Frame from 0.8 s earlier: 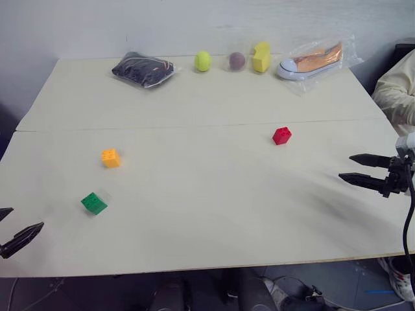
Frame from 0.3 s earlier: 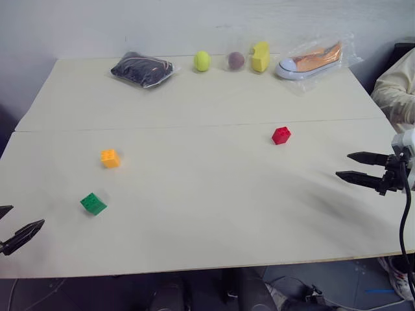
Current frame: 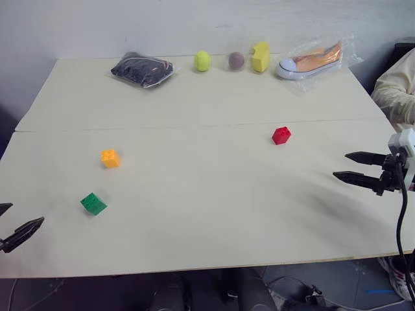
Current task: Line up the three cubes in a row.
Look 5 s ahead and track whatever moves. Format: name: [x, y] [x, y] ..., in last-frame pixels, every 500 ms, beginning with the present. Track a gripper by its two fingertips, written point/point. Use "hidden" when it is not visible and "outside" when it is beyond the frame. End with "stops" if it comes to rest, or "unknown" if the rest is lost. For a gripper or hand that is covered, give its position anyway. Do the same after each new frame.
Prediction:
red cube: [281, 135] [281, 135] [281, 135] [281, 135] [262, 168] [248, 199] [245, 211] stops
green cube: [94, 203] [94, 203] [94, 203] [94, 203] [94, 203] [94, 203] [94, 203] [96, 201] [96, 201] [93, 203] [138, 206]
left gripper: [13, 204]/[45, 218] [86, 162]/[106, 187] [139, 155]/[150, 188] [164, 148]/[172, 185] [171, 157]/[176, 195] [175, 169]/[178, 208] [178, 174]/[180, 215] [85, 191]/[109, 213] [64, 192]/[86, 212] [95, 192]/[110, 211] [141, 196]/[151, 214]
right gripper: [344, 155]/[333, 173] [314, 128]/[296, 144] [299, 125]/[278, 136] [288, 126]/[269, 135] [257, 163]/[252, 176] [237, 195]/[240, 210] [232, 202]/[238, 225] [247, 166]/[256, 199] [249, 167]/[263, 201] [249, 165]/[259, 202] [253, 171]/[263, 209]

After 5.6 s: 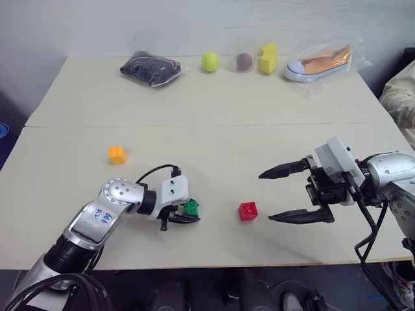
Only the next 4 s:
orange cube: [117, 155] [117, 155] [117, 155] [121, 154] [118, 154] [118, 155] [125, 164] [132, 185] [139, 206]
left gripper: [195, 201]/[201, 219] [155, 203]/[168, 218] [104, 205]/[126, 218] [67, 200]/[97, 208] [95, 167]/[122, 170] [110, 152]/[135, 153] [122, 160]/[139, 163] [137, 182]/[145, 190] [153, 204]/[151, 217]
right gripper: [258, 178]/[268, 217] [256, 172]/[266, 211] [253, 166]/[263, 204] [248, 158]/[258, 195] [247, 138]/[248, 172] [246, 132]/[243, 165] [249, 139]/[247, 173] [257, 155]/[259, 191] [266, 171]/[270, 208]

